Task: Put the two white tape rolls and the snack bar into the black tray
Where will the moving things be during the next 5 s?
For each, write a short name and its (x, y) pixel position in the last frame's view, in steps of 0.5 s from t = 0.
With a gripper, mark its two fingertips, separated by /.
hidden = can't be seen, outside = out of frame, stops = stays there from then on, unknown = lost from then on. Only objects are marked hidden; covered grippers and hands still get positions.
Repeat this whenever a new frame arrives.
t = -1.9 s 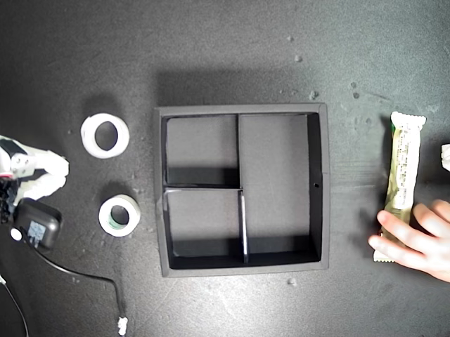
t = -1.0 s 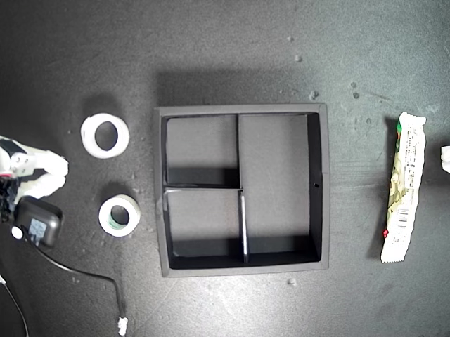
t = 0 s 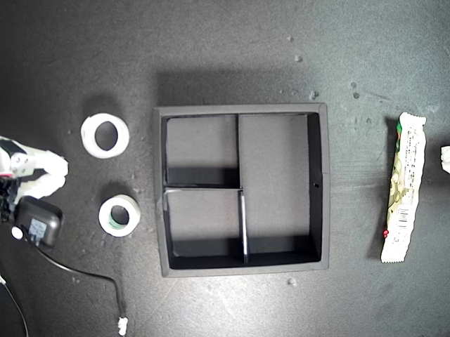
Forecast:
robot's left gripper: (53, 177)/(53, 177) (53, 177)/(53, 177) (53, 177)/(53, 177) (53, 185)/(53, 185) (52, 194)/(52, 194) (61, 176)/(63, 166) (77, 171)/(80, 156) (80, 158)/(84, 142) (80, 156)/(86, 140) (90, 161)/(97, 144) (97, 152)/(101, 141)
robot's right gripper: (443, 164)/(443, 164) (443, 164)/(443, 164) (443, 164)/(443, 164) (443, 163)/(443, 163) (435, 148)/(435, 148) (439, 142)/(439, 140) (444, 142)/(448, 112) outside outside (430, 179)/(414, 151) (432, 196)/(412, 173)

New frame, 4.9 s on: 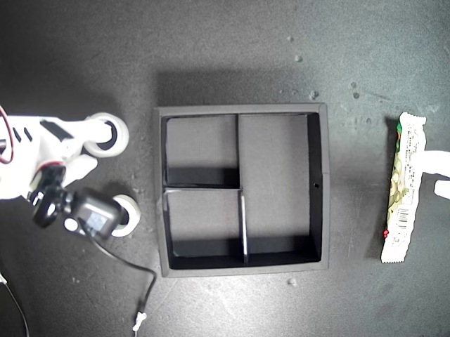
large white tape roll: (105, 136) (99, 127) (101, 129) (110, 134) (146, 154) (178, 157) (192, 151) (208, 144) (208, 142) (200, 151) (195, 170)
pale green snack bar: (404, 187) (404, 187) (403, 187) (402, 187) (387, 195) (326, 225) (303, 229) (306, 229) (288, 214) (269, 198) (269, 198)
robot's left gripper: (94, 157)/(100, 141) (95, 144)/(95, 142) (90, 141)/(91, 139) (117, 158)/(118, 156) (141, 170)/(143, 168) (170, 170)/(171, 168) (184, 166)/(185, 165) (194, 162)/(195, 160) (185, 161)/(194, 149) (159, 190)/(171, 172) (91, 249)/(99, 233)
robot's right gripper: (432, 193)/(414, 169) (428, 205)/(399, 189) (418, 200)/(399, 190) (405, 196)/(395, 190) (396, 202)/(390, 199) (310, 235)/(302, 235) (299, 236)/(291, 236) (305, 237)/(298, 237) (314, 239)/(286, 239) (330, 223)/(303, 222) (419, 182)/(415, 173)

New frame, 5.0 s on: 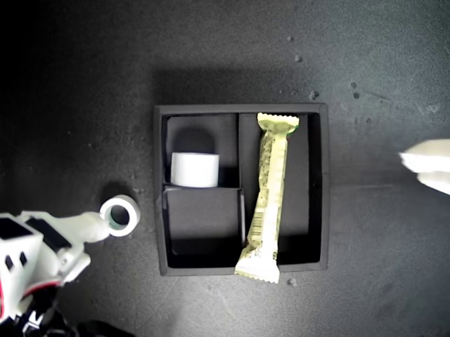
small white tape roll: (120, 216) (120, 216) (120, 216) (118, 216) (109, 218) (110, 221) (146, 222) (182, 224) (203, 225) stops
robot's left gripper: (91, 249)/(99, 233) (105, 241)/(111, 227) (113, 242)/(119, 228) (113, 239)/(119, 225) (109, 229)/(110, 227) (123, 242)/(124, 240) (184, 252)/(185, 250) (185, 261)/(196, 246) (124, 251)/(130, 240) (42, 182)/(42, 181) (52, 176)/(52, 175)
robot's right gripper: (419, 182)/(415, 173) outside outside outside outside (445, 170)/(445, 170) (428, 173)/(428, 173) (428, 173)/(428, 173) (433, 170)/(433, 170) (447, 170)/(447, 166) (446, 172)/(446, 168)

